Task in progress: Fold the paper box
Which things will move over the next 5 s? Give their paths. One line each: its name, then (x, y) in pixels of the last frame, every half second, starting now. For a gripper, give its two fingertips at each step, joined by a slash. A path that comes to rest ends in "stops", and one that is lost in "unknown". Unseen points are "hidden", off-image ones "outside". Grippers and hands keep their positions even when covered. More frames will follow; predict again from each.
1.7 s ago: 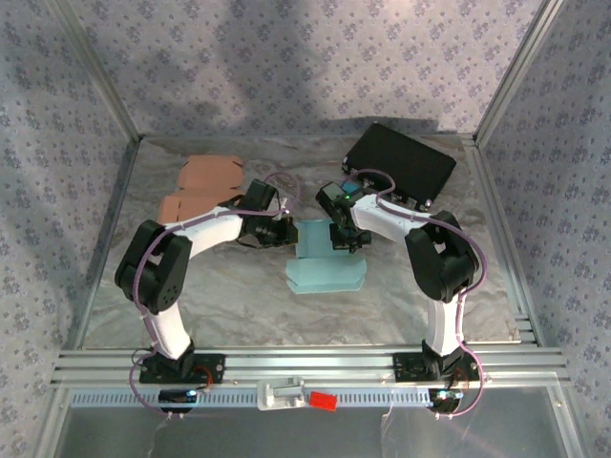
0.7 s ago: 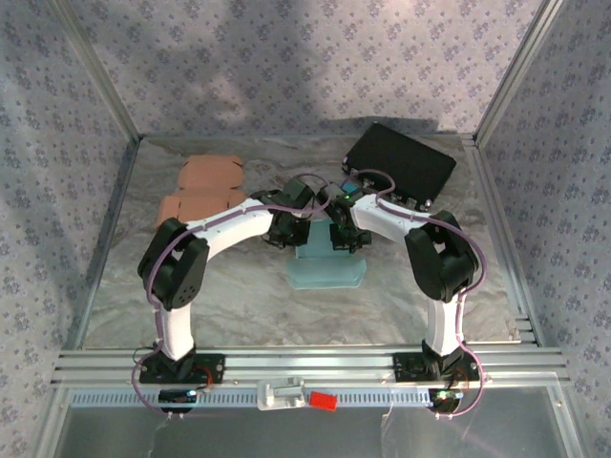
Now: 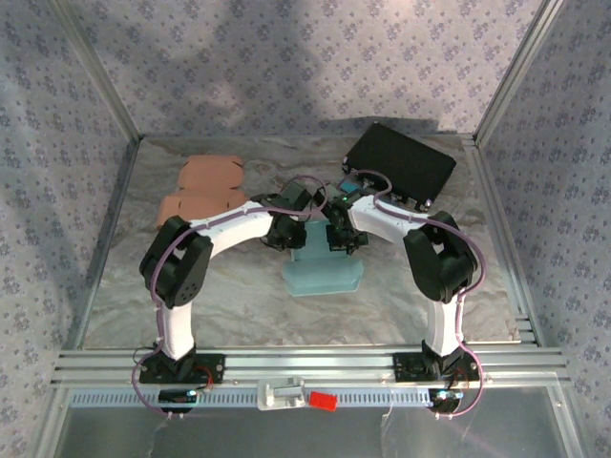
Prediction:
mint green paper box: (322, 257) (320, 257) (318, 257) (317, 258) (315, 256) (314, 254) (313, 248) (311, 246) (309, 251) stops
robot's left gripper: (292, 244)/(296, 244) (288, 240)/(289, 240) (283, 228)/(300, 227) (281, 234)/(294, 234) (287, 234)/(288, 234) (277, 233)/(290, 233) (272, 204)/(288, 201) (242, 252)/(250, 249) (260, 259)/(266, 255) (268, 251)/(270, 250) (269, 263)/(271, 262)
robot's right gripper: (346, 246)/(348, 246) (343, 244)/(344, 244) (342, 246)/(344, 246) (342, 246)/(343, 246) (341, 246)/(343, 246) (341, 248)/(342, 247) (342, 249)/(344, 250) (335, 274)/(336, 275) (319, 265)/(328, 278) (351, 223)/(355, 226) (351, 254)/(353, 255)

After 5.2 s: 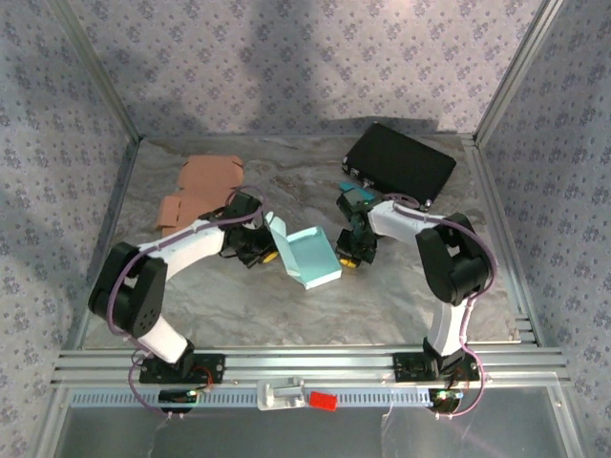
mint green paper box: (305, 254) (298, 245) (292, 239) (291, 241) (290, 242) (290, 241) (290, 240) (289, 239) (289, 238) (289, 235) (292, 231)
robot's left gripper: (273, 255)/(274, 254) (289, 231)/(290, 230) (298, 213)/(306, 208) (256, 194)/(273, 190) (243, 225)/(262, 225) (224, 215)/(247, 213) (236, 242)/(260, 240) (243, 246)/(260, 246) (250, 245)/(257, 245) (254, 244)/(255, 244) (256, 234)/(257, 234)
robot's right gripper: (346, 263)/(348, 264) (322, 279)/(324, 280) (314, 271)/(321, 275) (347, 205)/(364, 206) (317, 212)/(332, 205) (321, 210)/(335, 202) (308, 207)/(320, 193) (300, 206)/(309, 194) (301, 207)/(305, 202) (302, 206)/(302, 206) (310, 206)/(310, 206)

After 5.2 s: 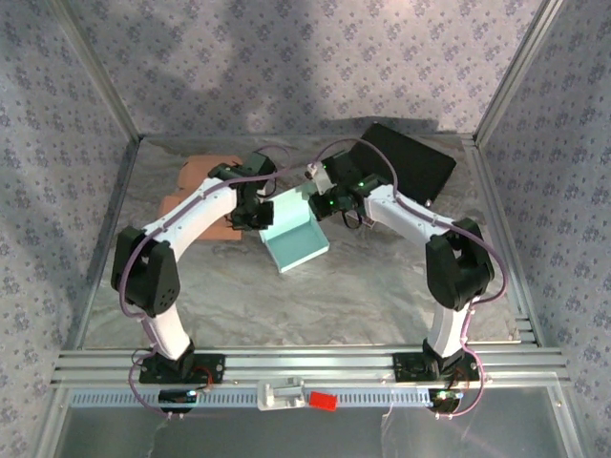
mint green paper box: (293, 229) (295, 219) (296, 214) (298, 215) (302, 219) (305, 227) (308, 245) (307, 251) stops
robot's left gripper: (259, 228)/(260, 228) (264, 211)/(264, 211) (269, 212)/(269, 212) (274, 217)/(275, 217) (275, 218)/(276, 218) (276, 225)/(277, 225) (278, 239)/(282, 239) (266, 270)/(279, 272) (268, 274)/(286, 274) (247, 219)/(268, 212) (268, 240)/(285, 237)
robot's right gripper: (313, 205)/(314, 205) (315, 200)/(315, 200) (319, 205)/(319, 205) (317, 215)/(332, 216) (324, 212)/(344, 226) (334, 188)/(348, 208) (319, 221)/(336, 235) (316, 250)/(334, 261) (317, 248)/(336, 259) (319, 238)/(338, 250) (322, 249)/(341, 262)

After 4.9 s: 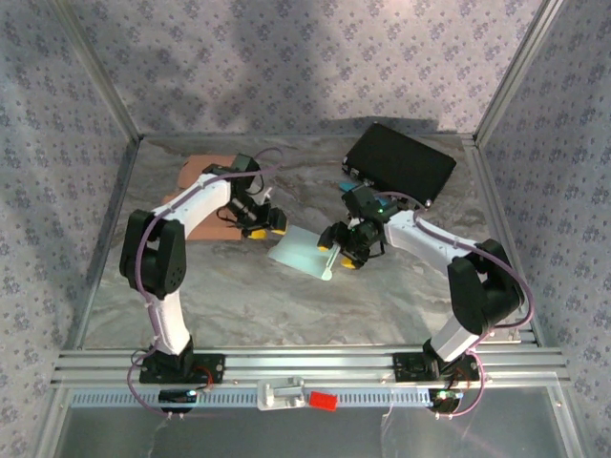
mint green paper box: (305, 252) (305, 254) (305, 255) (308, 258) (318, 264) (318, 265) (318, 265) (317, 262) (315, 258) (317, 254) (320, 250)
robot's left gripper: (266, 237)/(283, 233) (270, 247)/(285, 245) (273, 250)/(286, 248) (279, 254)/(289, 253) (285, 264)/(297, 261) (279, 252)/(290, 248) (288, 262)/(296, 259) (287, 261)/(287, 260) (284, 261)/(284, 261) (266, 252)/(278, 248) (290, 257)/(299, 277)
robot's right gripper: (322, 249)/(341, 262) (321, 250)/(339, 262) (323, 253)/(340, 264) (330, 257)/(341, 262) (344, 254)/(356, 259) (348, 246)/(364, 256) (344, 248)/(358, 258) (336, 248)/(350, 260) (321, 251)/(334, 262) (321, 241)/(328, 250) (331, 238)/(336, 251)

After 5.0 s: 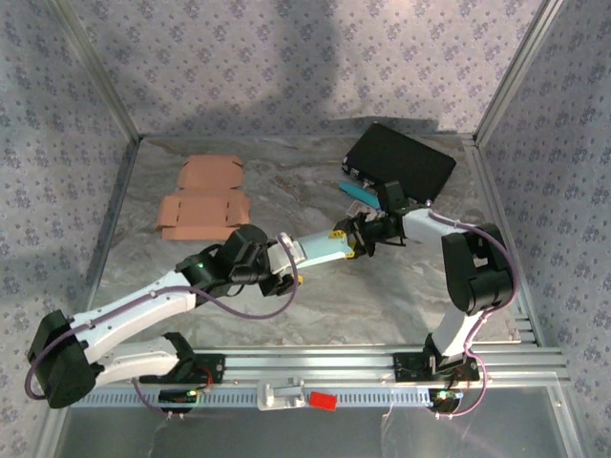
mint green paper box: (320, 250) (325, 256) (326, 259) (326, 259) (326, 260) (307, 277) stops
robot's left gripper: (290, 257)/(299, 276) (294, 254)/(300, 279) (305, 249)/(311, 275) (310, 255)/(313, 272) (310, 261)/(312, 273) (289, 281)/(291, 294) (292, 277)/(295, 291) (292, 276)/(295, 289) (292, 274)/(296, 288) (294, 273)/(297, 286) (296, 270)/(301, 284)
robot's right gripper: (330, 238)/(336, 250) (334, 246)/(340, 259) (335, 247)/(341, 260) (335, 247)/(341, 260) (343, 238)/(354, 260) (362, 236)/(376, 243) (339, 259)/(352, 254) (334, 263)/(342, 258) (335, 260)/(338, 258) (337, 258)/(337, 258) (341, 260)/(341, 260)

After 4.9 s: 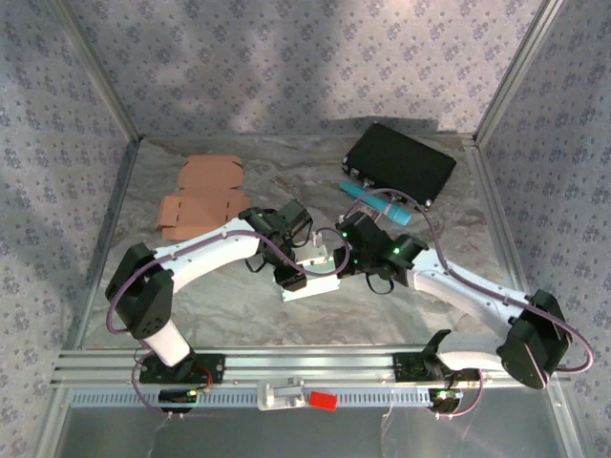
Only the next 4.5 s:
robot's left gripper: (296, 272)/(300, 284) (293, 263)/(303, 280) (293, 264)/(302, 280) (293, 264)/(301, 278) (290, 257)/(300, 271) (284, 250)/(299, 266) (269, 250)/(280, 257) (262, 261)/(268, 264) (261, 259)/(272, 263) (268, 261)/(276, 263)

